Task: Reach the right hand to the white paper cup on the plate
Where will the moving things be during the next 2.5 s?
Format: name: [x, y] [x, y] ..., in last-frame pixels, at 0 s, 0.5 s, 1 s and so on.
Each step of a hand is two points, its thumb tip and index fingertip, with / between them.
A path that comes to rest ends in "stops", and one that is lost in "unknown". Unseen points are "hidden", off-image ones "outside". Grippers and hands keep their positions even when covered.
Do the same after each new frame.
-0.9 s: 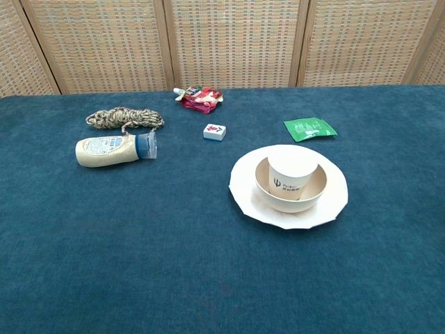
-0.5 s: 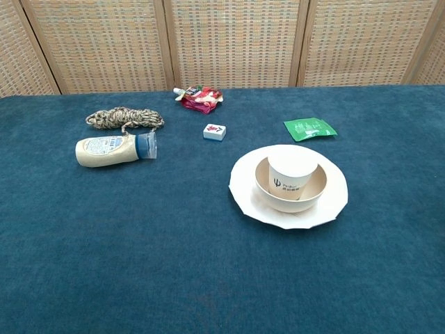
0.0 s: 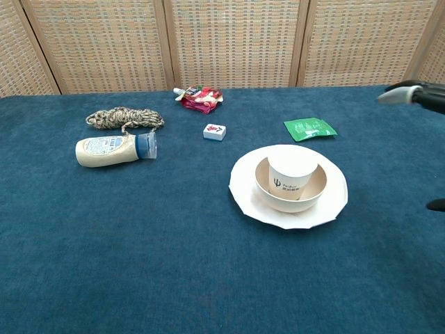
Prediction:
white paper cup: [291, 175] [291, 175] [291, 175] [290, 179] [308, 113] [402, 113]
right robot hand: [429, 205]/[380, 99] [325, 191]/[292, 130] [312, 183]/[285, 134] [305, 182]/[289, 150] [325, 117]/[310, 81] [420, 117]/[407, 83]

